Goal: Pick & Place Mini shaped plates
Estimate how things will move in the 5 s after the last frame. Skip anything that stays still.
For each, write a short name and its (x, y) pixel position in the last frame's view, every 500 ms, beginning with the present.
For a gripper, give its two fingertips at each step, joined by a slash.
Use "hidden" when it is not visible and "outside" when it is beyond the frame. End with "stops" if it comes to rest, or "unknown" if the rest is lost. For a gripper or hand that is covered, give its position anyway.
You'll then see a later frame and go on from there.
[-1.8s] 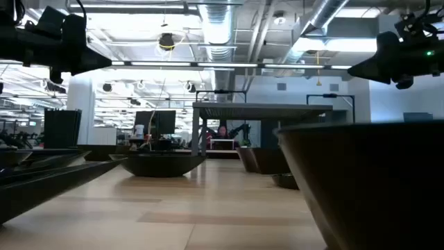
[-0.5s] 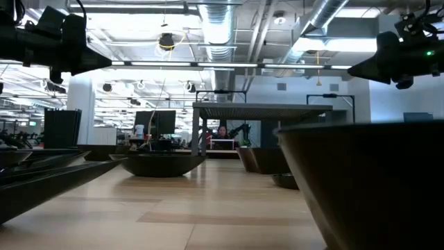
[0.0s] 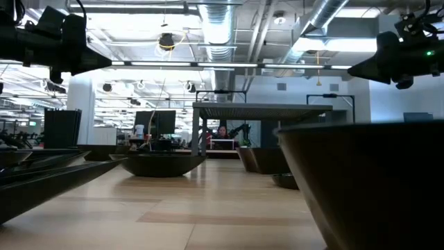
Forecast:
robot's left gripper: (111, 63)/(111, 63) (111, 63)/(111, 63) (111, 63)/(111, 63) (111, 63)/(111, 63) (111, 63)/(111, 63) (111, 61)/(111, 61) (113, 28)/(113, 27) (133, 25)/(139, 28) (154, 20)/(158, 23) (128, 73)/(126, 68) (115, 119)/(118, 117)
robot's right gripper: (348, 72)/(350, 74) (348, 72)/(350, 74) (348, 72)/(350, 74) (348, 72)/(350, 74) (348, 72)/(350, 74) (349, 67)/(351, 69) (349, 53)/(351, 55) (317, 30)/(318, 33) (280, 44)/(285, 46) (278, 47)/(284, 50) (278, 47)/(283, 49)

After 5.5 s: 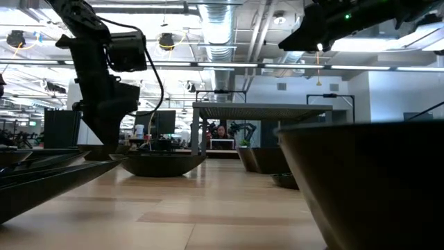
black square mini dish: (103, 153) (108, 150) (126, 126) (173, 74) (209, 83) (215, 94) (215, 98) stops
robot's left gripper: (107, 145)/(113, 147) (105, 154)/(109, 156) (130, 117)/(130, 117) (170, 59)/(170, 59) (204, 82)/(204, 82) (205, 99)/(205, 99) (209, 95)/(208, 97) (224, 24)/(223, 20) (196, 53)/(194, 54) (196, 52)/(195, 51) (198, 49)/(198, 48)
robot's right gripper: (278, 47)/(283, 49) (279, 47)/(283, 49) (280, 51)/(284, 53) (280, 51)/(284, 53) (283, 60)/(287, 62) (284, 63)/(288, 64) (283, 63)/(286, 64) (284, 54)/(282, 59) (307, 96)/(295, 102) (288, 148)/(277, 149) (282, 159)/(281, 158)

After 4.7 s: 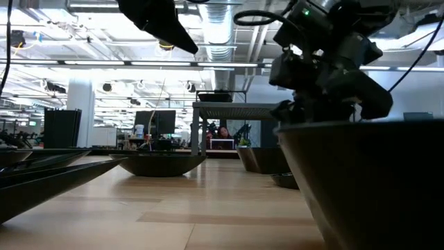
black fluted mini dish: (267, 160) (264, 156) (238, 90) (231, 81) (224, 64) (217, 48) (213, 64) (212, 83) hidden hidden hidden
robot's left gripper: (196, 51)/(196, 51) (201, 46)/(200, 43) (224, 71)/(216, 70) (221, 71)/(214, 70) (217, 69)/(216, 68) (223, 26)/(223, 26) (218, 68)/(218, 68) (217, 82)/(217, 83) (219, 80)/(220, 83) (239, 50)/(240, 51) (231, 55)/(232, 58)
robot's right gripper: (292, 162)/(282, 161) (283, 151)/(282, 151) (258, 81)/(258, 81) (250, 72)/(249, 73) (249, 71)/(244, 71) (295, 56)/(293, 55) (291, 81)/(290, 81) (289, 79)/(288, 79) (289, 79)/(288, 80) (290, 79)/(289, 80) (346, 98)/(346, 100)

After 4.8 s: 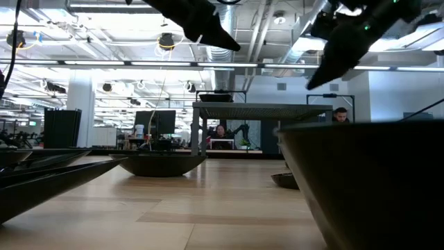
black square mini dish: hidden hidden hidden hidden hidden (311, 71) (285, 65) (261, 58) (251, 54) (246, 51) (235, 51)
robot's left gripper: (237, 47)/(238, 49) (231, 55)/(231, 58) (231, 55)/(231, 58) (231, 55)/(231, 58) (231, 55)/(231, 58) (241, 38)/(236, 36) (239, 29)/(231, 23) (233, 51)/(224, 46) (228, 50)/(224, 48) (226, 48)/(226, 48) (235, 44)/(235, 44)
robot's right gripper: (309, 87)/(309, 89) (372, 116)/(374, 117) (366, 136)/(370, 136) (379, 160)/(384, 158) (386, 156)/(386, 155) (347, 88)/(347, 88) (298, 60)/(298, 60) (281, 40)/(281, 40) (270, 51)/(270, 51) (274, 40)/(264, 44) (331, 5)/(320, 12)

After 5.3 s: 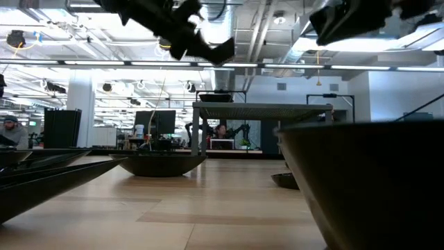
black square mini dish: (221, 52) (215, 69) (212, 60) (217, 86) (217, 94) (216, 98) stops
robot's left gripper: (218, 58)/(218, 58) (212, 69)/(212, 69) (206, 65)/(206, 65) (210, 89)/(210, 89) (213, 89)/(213, 89) (224, 59)/(222, 60) (186, 53)/(181, 48) (146, 58)/(141, 46) (34, 46)/(40, 27) outside outside
robot's right gripper: (325, 43)/(317, 45) (306, 54)/(301, 56) (302, 60)/(298, 61) (303, 61)/(299, 63) (303, 61)/(299, 63) (304, 64)/(301, 66) (299, 67)/(295, 70) (284, 88)/(277, 91) (273, 82)/(266, 84) (264, 70)/(256, 68) (259, 64)/(252, 62)

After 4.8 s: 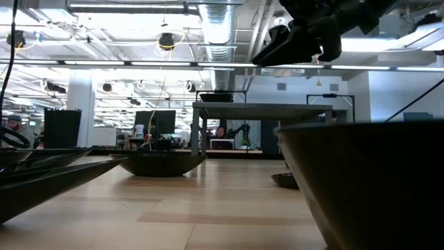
black fluted mini dish: hidden hidden (1, 22) (131, 25) (199, 48) (215, 77) (214, 88) (214, 92) (214, 96) stops
robot's left gripper: outside outside outside outside (201, 46)/(201, 46) (216, 79)/(216, 79) (214, 86)/(214, 86) (214, 85)/(214, 87) (231, 71)/(231, 74) (212, 77)/(211, 76) (202, 57)/(197, 50)
robot's right gripper: (259, 63)/(252, 62) (259, 64)/(252, 62) (259, 64)/(252, 62) (259, 63)/(252, 62) (273, 82)/(265, 81) (276, 86)/(268, 85) (279, 89)/(271, 89) (279, 89)/(271, 89) (279, 89)/(271, 88) (278, 88)/(272, 89) (285, 67)/(276, 73)

